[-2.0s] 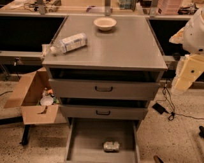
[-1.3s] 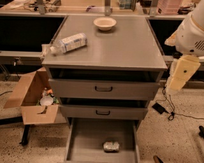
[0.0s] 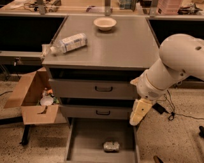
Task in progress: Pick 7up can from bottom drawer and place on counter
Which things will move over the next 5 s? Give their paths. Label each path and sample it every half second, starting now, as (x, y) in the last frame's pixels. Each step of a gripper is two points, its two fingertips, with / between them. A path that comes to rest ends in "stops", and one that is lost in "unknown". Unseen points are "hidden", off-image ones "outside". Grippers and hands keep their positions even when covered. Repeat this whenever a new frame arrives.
robot gripper: (130, 82)/(133, 124) (125, 95)/(128, 134) (123, 106)/(126, 144) (122, 117)/(125, 154) (120, 124)/(124, 159) (117, 131)/(121, 161) (115, 138)/(118, 162) (113, 137)/(117, 162) (113, 133)/(116, 158) (112, 132)/(115, 156) (111, 135)/(113, 156)

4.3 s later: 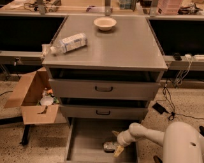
silver 7up can: (112, 147) (112, 147) (112, 147) (111, 146) (112, 145) (115, 142) (115, 141) (112, 141) (106, 143) (104, 142) (102, 140)
robot gripper: (112, 131)/(115, 156) (111, 134)/(114, 156) (111, 136)/(112, 156) (111, 139)/(111, 154) (111, 139)/(111, 151) (114, 136)/(114, 148) (115, 135)/(115, 148) (111, 135)/(112, 148) (104, 136)/(107, 150) (102, 134)/(106, 149) (100, 133)/(104, 148)

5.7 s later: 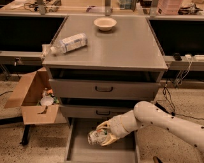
silver 7up can: (98, 137) (103, 129) (111, 115) (115, 111) (118, 106) (125, 87) (131, 61) (132, 59) (135, 49) (137, 43) (138, 43)
robot gripper: (96, 129)/(102, 145) (101, 121)/(105, 137) (110, 106)/(112, 125) (115, 102)/(116, 121) (117, 97)/(119, 117) (125, 78)/(124, 97) (131, 53)/(129, 71) (132, 50)/(130, 67) (135, 41)/(132, 57) (137, 36)/(133, 49) (137, 38)/(133, 48)

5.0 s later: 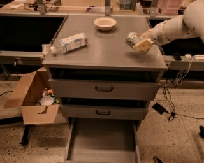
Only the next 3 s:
robot gripper: (137, 38)/(133, 48) (136, 37)/(133, 47) (136, 36)/(132, 45) (135, 36)/(132, 45) (135, 36)/(132, 45) (135, 36)/(131, 46) (135, 36)/(129, 50)

